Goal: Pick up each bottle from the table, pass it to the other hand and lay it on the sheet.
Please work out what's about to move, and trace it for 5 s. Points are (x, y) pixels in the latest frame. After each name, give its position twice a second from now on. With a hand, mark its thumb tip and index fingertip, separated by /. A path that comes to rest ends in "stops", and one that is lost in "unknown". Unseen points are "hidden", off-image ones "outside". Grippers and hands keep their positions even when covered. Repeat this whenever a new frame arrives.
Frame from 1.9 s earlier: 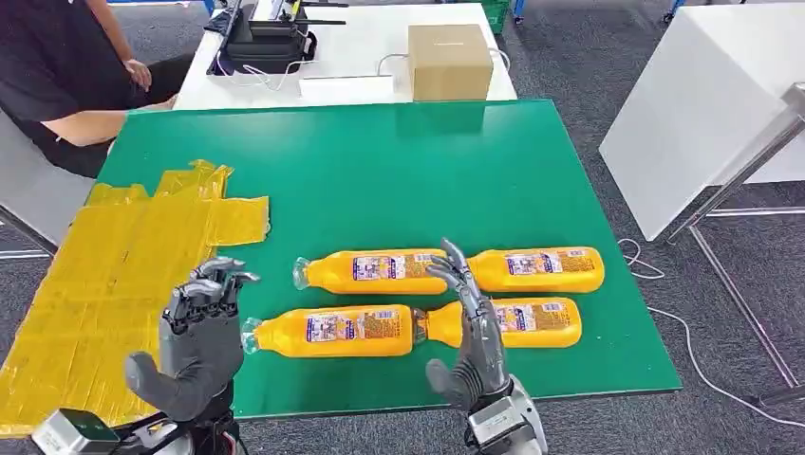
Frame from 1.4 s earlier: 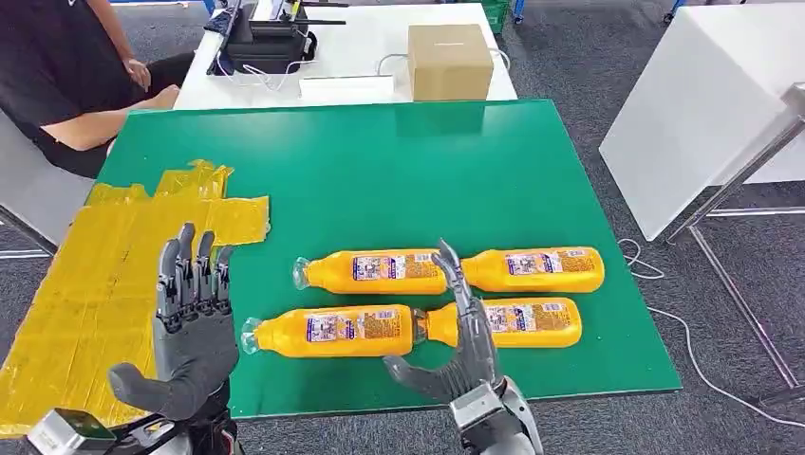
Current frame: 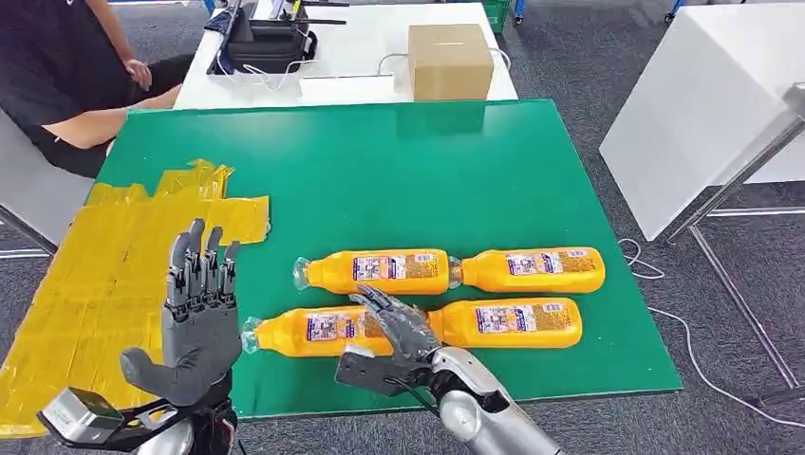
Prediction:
orange detergent bottle: (331, 332) (327, 337) (322, 348) (330, 337) (328, 336) (341, 307) (351, 280) (341, 283) (332, 287) (303, 302) (274, 317)
left robot hand: (127, 358)/(180, 235) (126, 344)/(177, 227) (126, 338)/(179, 222) (121, 334)/(174, 220) (117, 333)/(171, 219) (137, 319)/(184, 227) (181, 311)/(210, 239) (236, 324)/(241, 247) (291, 338)/(272, 255) (279, 336)/(262, 262) (268, 333)/(252, 270)
right robot hand: (348, 352)/(352, 297) (337, 357)/(332, 308) (340, 365)/(327, 323) (346, 361)/(342, 310) (346, 360)/(342, 312) (350, 354)/(367, 299) (351, 349)/(389, 284) (345, 353)/(379, 284) (338, 356)/(370, 284) (320, 360)/(340, 293) (303, 363)/(310, 301)
human hand on the left: (175, 87)/(182, 93) (170, 98)/(177, 103) (170, 99)/(177, 104) (175, 98)/(181, 103) (175, 96)/(182, 101) (171, 97)/(178, 102) (167, 100)/(173, 105) (167, 101)/(173, 107) (166, 103)/(172, 108) outside outside

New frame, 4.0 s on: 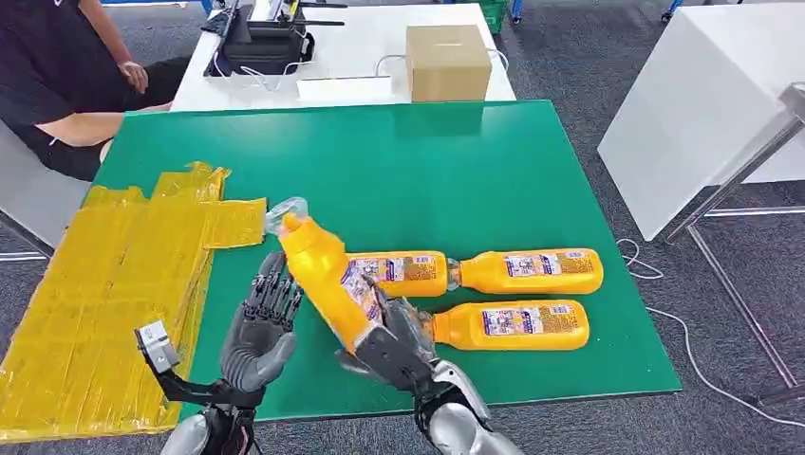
orange detergent bottle: (332, 287) (303, 302) (274, 317) (257, 326) (238, 317) (191, 310) (189, 338) (199, 314) (201, 326) (203, 337) (186, 331)
left robot hand: (291, 338)/(272, 255) (279, 336)/(262, 262) (268, 333)/(252, 270) (262, 332)/(247, 277) (260, 325)/(231, 272) (228, 323)/(195, 271) (233, 356)/(222, 297) (228, 349)/(208, 285) (148, 353)/(136, 282) (69, 357)/(63, 280) (33, 366)/(54, 284)
right robot hand: (338, 356)/(370, 284) (320, 360)/(340, 293) (303, 363)/(310, 301) (292, 366)/(292, 307) (333, 369)/(343, 303) (414, 366)/(434, 290) (443, 361)/(442, 290) (435, 361)/(435, 292) (442, 378)/(453, 306) (448, 396)/(472, 320) (472, 429)/(489, 339)
human hand on the left: (166, 103)/(172, 108) outside outside outside outside outside outside (154, 123)/(167, 128) (160, 202)/(153, 216) (165, 281)/(140, 303) (152, 303)/(131, 322)

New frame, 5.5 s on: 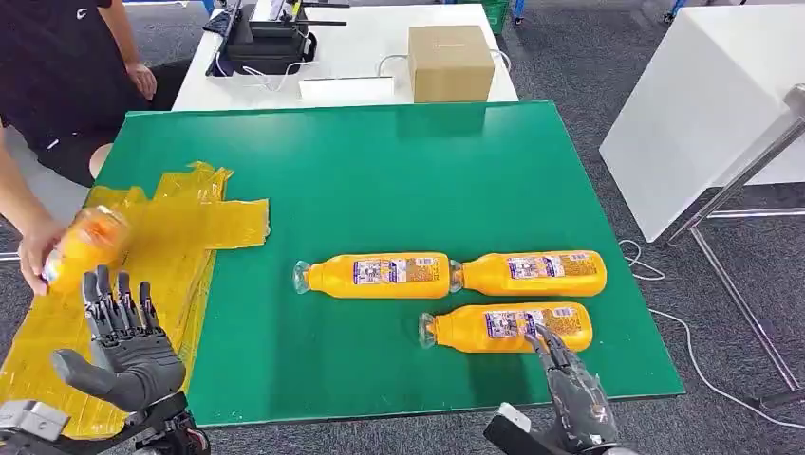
orange detergent bottle: (84, 248) (135, 114) (172, 93) (202, 76) stops
orange detergent bottle: (509, 328) (509, 328) (507, 325) (507, 326) (515, 338) (508, 336) (452, 274) (392, 245) (320, 265) (289, 292) (258, 320)
left robot hand: (57, 357)/(89, 274) (59, 354)/(93, 269) (61, 348)/(98, 264) (64, 341)/(103, 259) (70, 333)/(111, 253) (96, 327)/(134, 251) (194, 334)/(199, 258) (259, 333)/(226, 250) (274, 333)/(232, 251) (267, 337)/(229, 266) (261, 342)/(225, 281)
right robot hand: (507, 410)/(527, 336) (525, 380)/(546, 314) (515, 364)/(537, 304) (511, 354)/(530, 300) (523, 365)/(533, 314) (517, 364)/(526, 314) (453, 319)/(484, 259) (400, 295)/(425, 233) (345, 312)/(356, 246) (326, 331)/(328, 270) (307, 351)/(300, 294)
human hand on the left: (72, 235)/(42, 289) (141, 142)/(161, 173) (146, 111)/(162, 132) (150, 85)/(163, 98) outside outside outside outside outside outside outside

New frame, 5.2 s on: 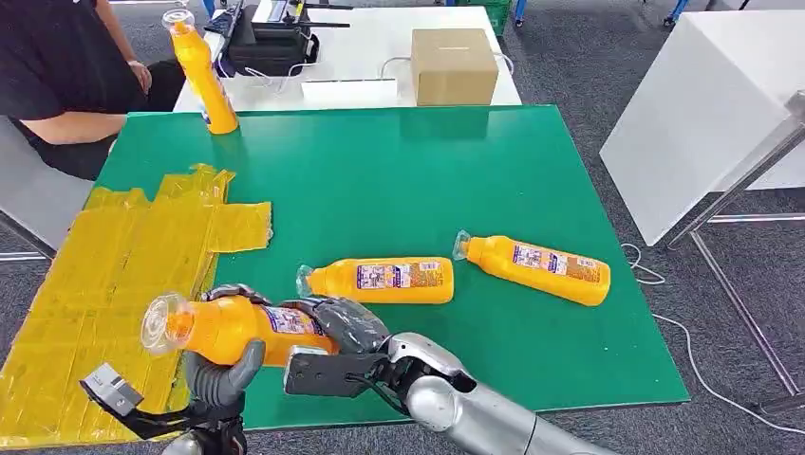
orange detergent bottle: (245, 331) (229, 317) (212, 303) (219, 307) (227, 317) (231, 306) (234, 298) (232, 299) (170, 233) (146, 118) (173, 89)
orange detergent bottle: (379, 280) (379, 280) (379, 280) (379, 280) (379, 280) (379, 279) (380, 278) (387, 276) (396, 277) (399, 288) (403, 292)
left robot hand: (258, 344)/(224, 287) (257, 326)/(218, 273) (256, 307)/(212, 260) (255, 336)/(259, 278) (279, 347)/(276, 278) (272, 335)/(261, 262) (241, 327)/(228, 247) (204, 330)/(195, 235) (195, 327)/(189, 227) (194, 321)/(189, 221) (193, 313)/(197, 213)
right robot hand: (299, 358)/(289, 304) (324, 348)/(316, 286) (349, 338)/(343, 269) (349, 332)/(338, 264) (342, 332)/(334, 266) (352, 315)/(354, 257) (368, 305)/(380, 254) (388, 308)/(398, 257) (407, 307)/(406, 257) (410, 314)/(410, 264) (413, 316)/(416, 269)
human hand on the left: outside outside outside outside outside outside (148, 110)/(160, 126) (176, 215)/(170, 235) (146, 207)/(151, 239) (139, 127)/(166, 154) (154, 92)/(166, 111)

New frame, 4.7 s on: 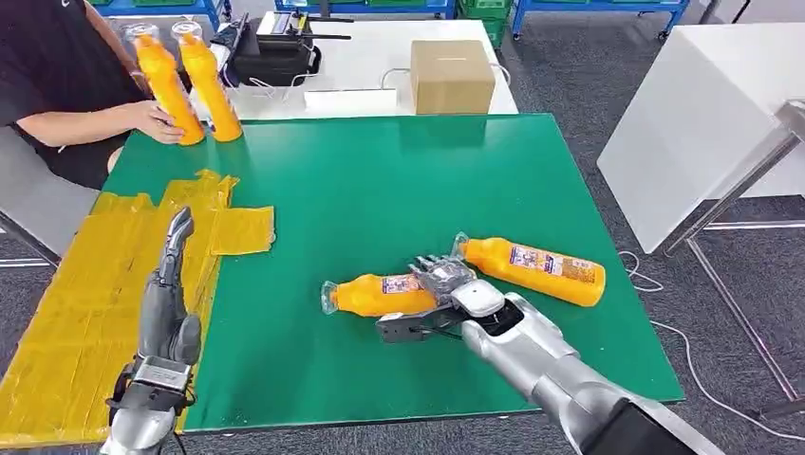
orange detergent bottle: (400, 293) (405, 292) (380, 261) (342, 248) (301, 260) (259, 305) (239, 334) (238, 338) (228, 336) (190, 315) (187, 306)
left robot hand: (194, 318)/(190, 219) (192, 309)/(201, 209) (210, 322)/(208, 240) (248, 333)/(230, 258) (274, 337)/(244, 259) (259, 341)/(226, 262) (249, 346)/(217, 272) (250, 352)/(221, 288) (247, 350)/(217, 296) (230, 326)/(191, 277) (211, 329)/(191, 271)
right robot hand: (410, 318)/(411, 266) (415, 314)/(419, 271) (396, 306)/(404, 248) (368, 308)/(374, 239) (332, 320)/(339, 254) (301, 345)/(299, 291) (290, 362)/(278, 312) (291, 365)/(279, 314) (304, 371)/(293, 311) (360, 376)/(355, 293) (403, 350)/(389, 279)
human hand on the left: (166, 111)/(184, 132) (146, 79)/(155, 97) (138, 59)/(148, 75) (127, 38)/(140, 56) outside outside outside outside outside outside outside

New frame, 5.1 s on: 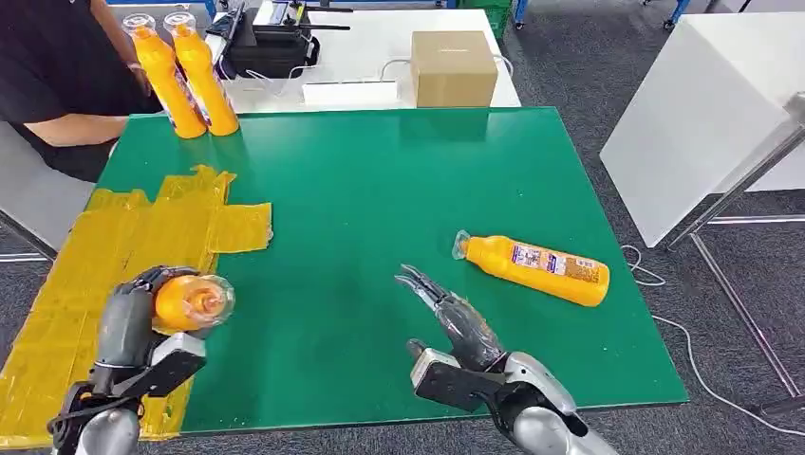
orange detergent bottle: (186, 304) (186, 305) (177, 317) (185, 322) (191, 325) (191, 324) (191, 323) (175, 255) (154, 170) (133, 85) (137, 90)
orange detergent bottle: (535, 268) (535, 268) (535, 268) (535, 268) (535, 268) (535, 268) (535, 268) (531, 265) (526, 262) (521, 259) (518, 259)
left robot hand: (208, 329)/(191, 270) (216, 339)/(234, 293) (219, 337)/(233, 268) (229, 333)/(229, 262) (224, 332)/(218, 258) (156, 344)/(176, 259) (88, 356)/(134, 260) (77, 348)/(132, 250) (80, 335)/(140, 238) (83, 322)/(147, 225) (89, 314)/(153, 221)
right robot hand: (411, 344)/(396, 277) (400, 334)/(382, 268) (395, 338)/(376, 273) (399, 341)/(381, 277) (418, 340)/(405, 278) (493, 325)/(506, 265) (569, 310)/(607, 253) (572, 301)/(608, 247) (558, 294)/(582, 243) (543, 287)/(557, 239) (541, 287)/(547, 244)
human hand on the left: outside outside outside outside outside outside (130, 279)/(99, 319) (132, 231)/(116, 267) (135, 171)/(137, 202) (138, 111)/(159, 137) (103, 62)/(118, 80)

